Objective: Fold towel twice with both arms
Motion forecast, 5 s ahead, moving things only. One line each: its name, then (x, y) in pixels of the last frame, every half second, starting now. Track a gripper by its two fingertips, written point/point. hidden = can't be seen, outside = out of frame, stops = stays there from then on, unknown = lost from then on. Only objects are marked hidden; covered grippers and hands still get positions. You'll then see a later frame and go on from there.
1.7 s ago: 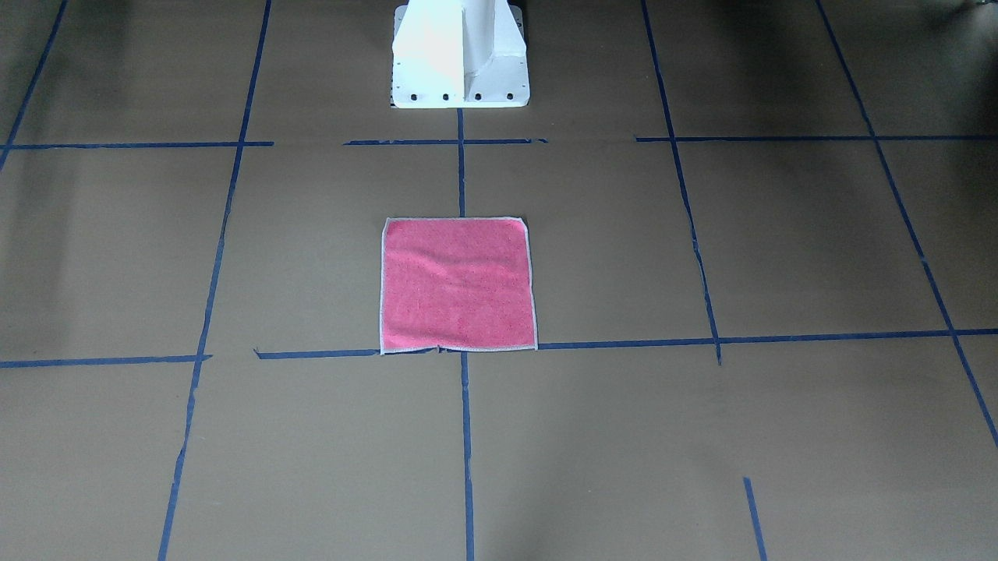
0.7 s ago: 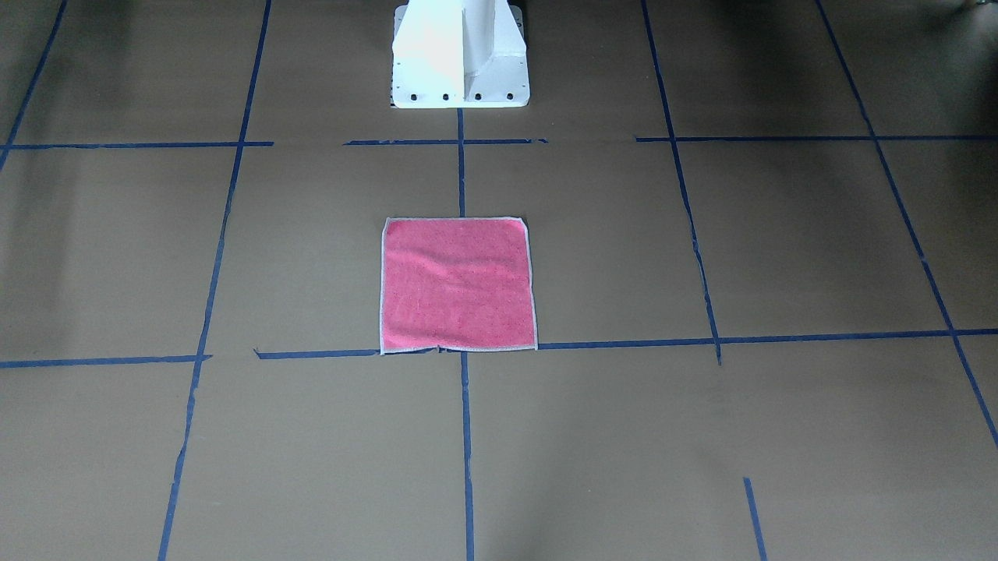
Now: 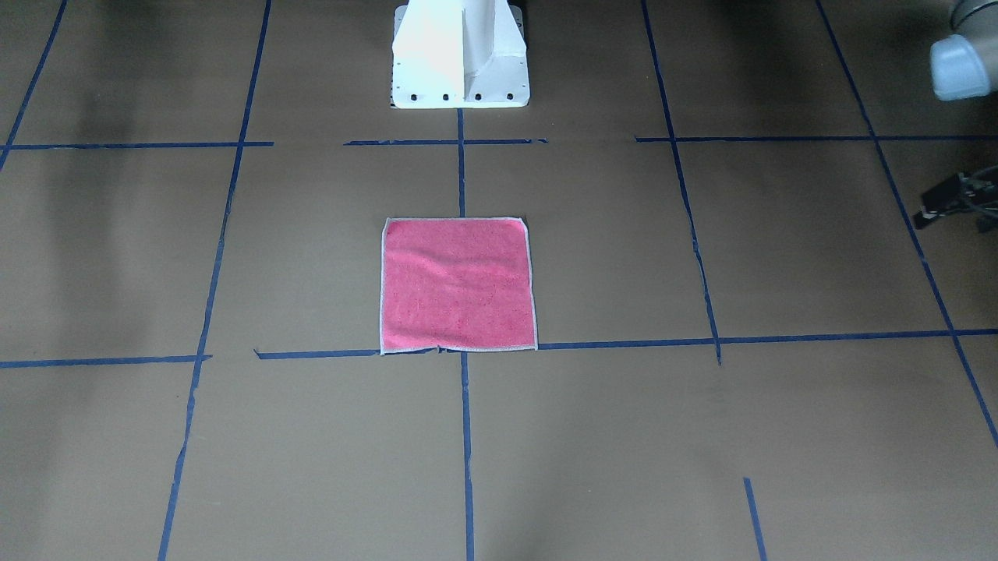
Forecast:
robot's left gripper: (975, 228)/(916, 224) (784, 229)/(730, 233) (624, 201)/(574, 214) (546, 171)/(503, 194) (524, 182)/(486, 211) (537, 198)/(500, 229) (550, 207)/(515, 237) (546, 208)/(510, 236) (542, 207)/(504, 235) (538, 212)/(506, 234) (529, 219)/(511, 231)
robot's right gripper: outside (104, 231)/(38, 228) (277, 229)/(218, 216) (369, 199)/(316, 184) (396, 204)/(346, 188) (399, 226)/(350, 208) (395, 235)/(347, 216) stops

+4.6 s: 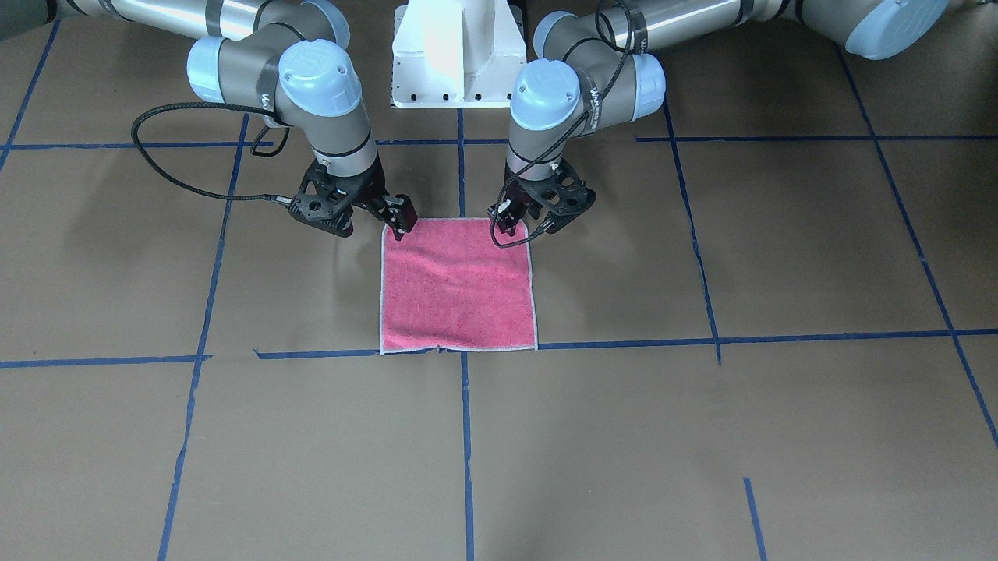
robot's left gripper: (534, 215)/(509, 233) (528, 220)/(512, 231) (518, 225)/(518, 225) (516, 225)/(516, 226) (517, 226)/(517, 226) (517, 226)/(517, 227) (518, 227)/(517, 227) (518, 227)/(517, 227) (517, 226)/(517, 226) (514, 220)/(513, 221) (512, 194)/(512, 195)
robot's right gripper: (399, 237)/(352, 219) (400, 237)/(352, 219) (401, 236)/(353, 219) (403, 231)/(356, 214) (409, 230)/(364, 210) (415, 232)/(371, 213) (408, 233)/(383, 223) (399, 231)/(391, 228) (392, 231)/(392, 231) (398, 228)/(398, 228) (407, 211)/(407, 211)

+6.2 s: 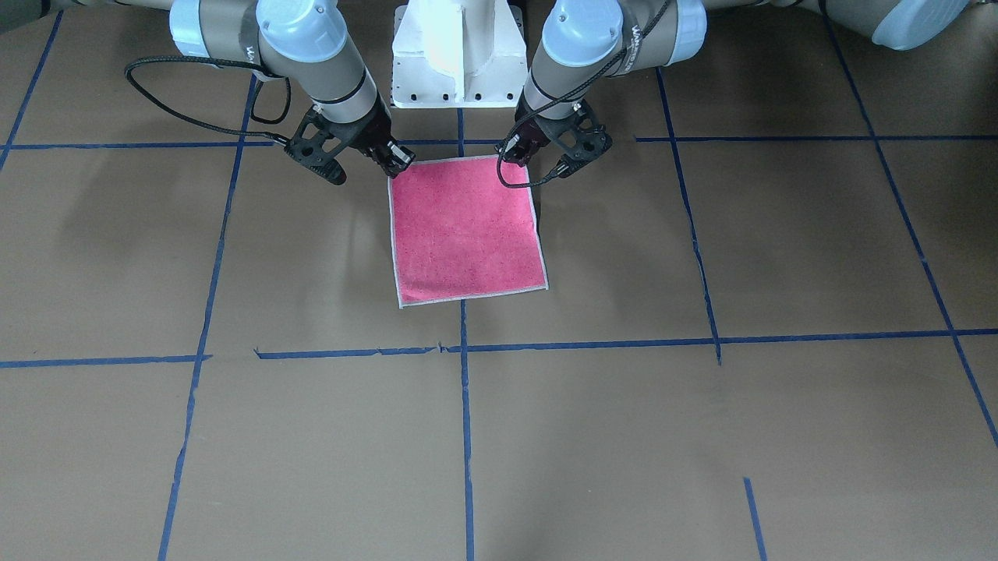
pink and grey towel: (466, 229) (467, 235) (467, 242) (468, 248) (468, 255) (468, 261) stops
robot's left gripper: (521, 162)/(520, 163) (524, 169)/(523, 169) (529, 178)/(528, 179) (524, 195)/(524, 196) (531, 207)/(530, 207) (526, 223)/(525, 223) (533, 240)/(533, 241) (539, 248)/(539, 249) (538, 251)/(538, 252) (550, 258)/(532, 277) (575, 261)/(538, 289)
robot's right gripper: (396, 174)/(395, 174) (395, 181)/(394, 181) (396, 198)/(396, 198) (406, 223)/(406, 223) (398, 236)/(398, 236) (392, 245)/(392, 245) (397, 255)/(397, 254) (398, 270)/(397, 269) (399, 272)/(399, 272) (403, 291)/(380, 277) (376, 317)/(331, 292)

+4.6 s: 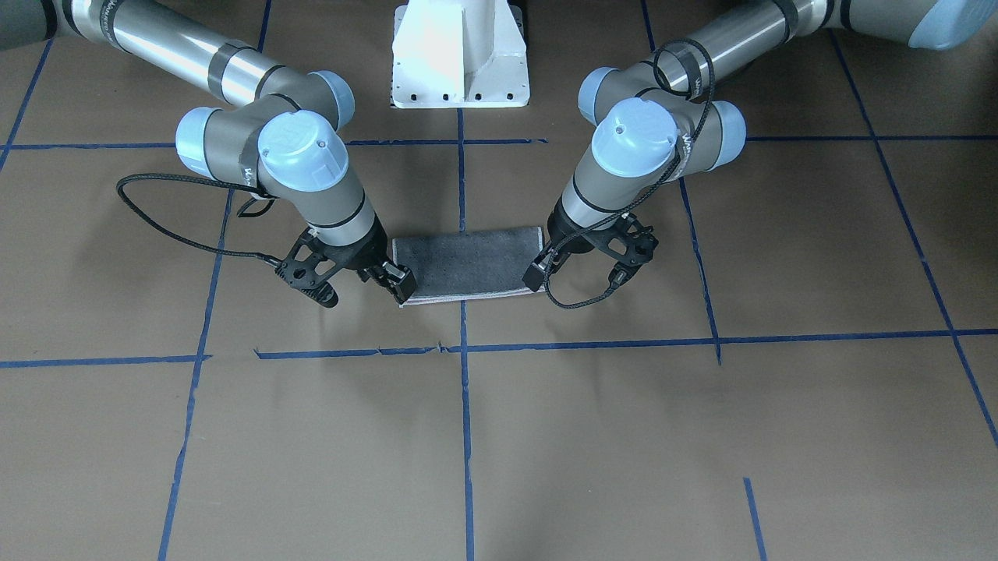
robot's left gripper: (557, 259)/(532, 285) (581, 258)/(541, 282) (586, 247)/(540, 261) (562, 235)/(516, 246) (558, 238)/(513, 249) (556, 235)/(511, 247) (552, 232)/(510, 242) (546, 235)/(516, 242) (543, 237)/(519, 242) (535, 238)/(522, 241) (527, 238)/(526, 238)
robot's right gripper: (401, 300)/(370, 281) (360, 317)/(314, 293) (283, 311)/(229, 297) (135, 328)/(68, 325) outside outside outside stops

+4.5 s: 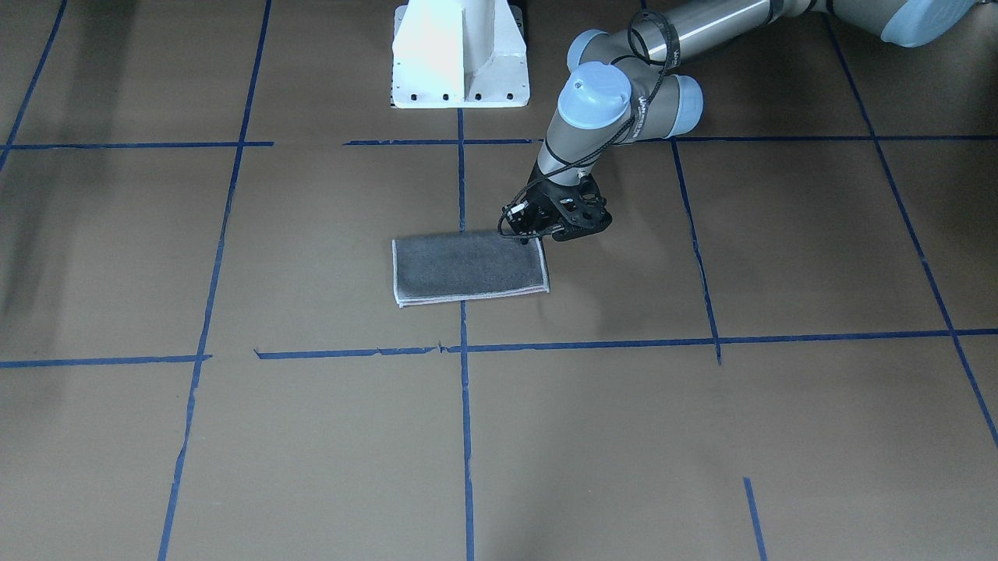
pink and grey towel: (469, 265) (469, 265) (468, 265) (462, 265) (453, 266) (442, 267) stops
robot's left gripper: (536, 238)/(522, 241) (527, 238)/(526, 238) (523, 237)/(523, 237) (502, 235)/(502, 235) (453, 241)/(453, 241) (415, 246)/(415, 245) (406, 243)/(405, 243) (398, 245)/(396, 244) (402, 250)/(370, 232) (403, 230)/(358, 202) (456, 215)/(402, 186)

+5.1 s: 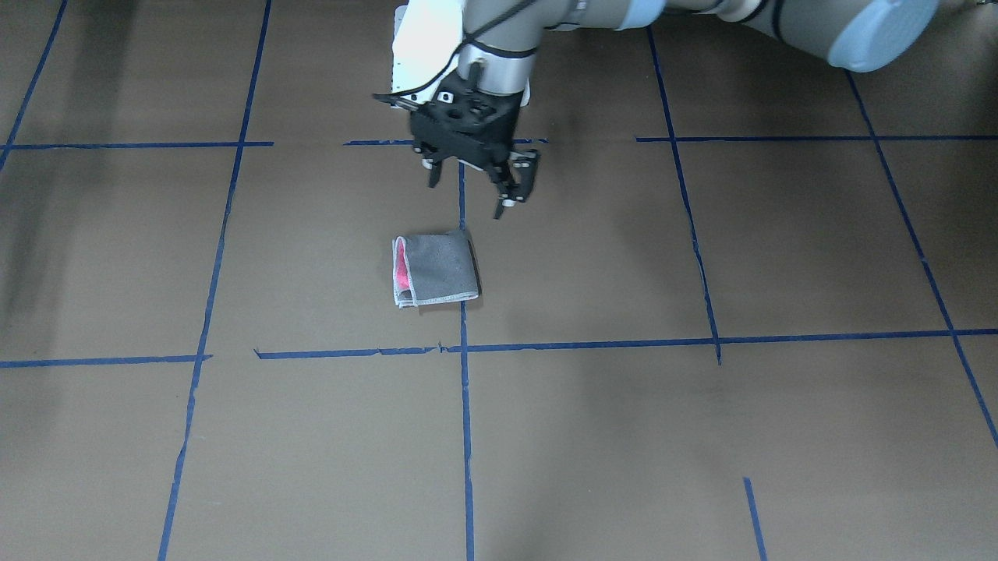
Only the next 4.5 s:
robot's left gripper: (495, 216)/(437, 188) (694, 236)/(628, 210) (911, 256)/(842, 234) outside outside outside outside outside outside outside

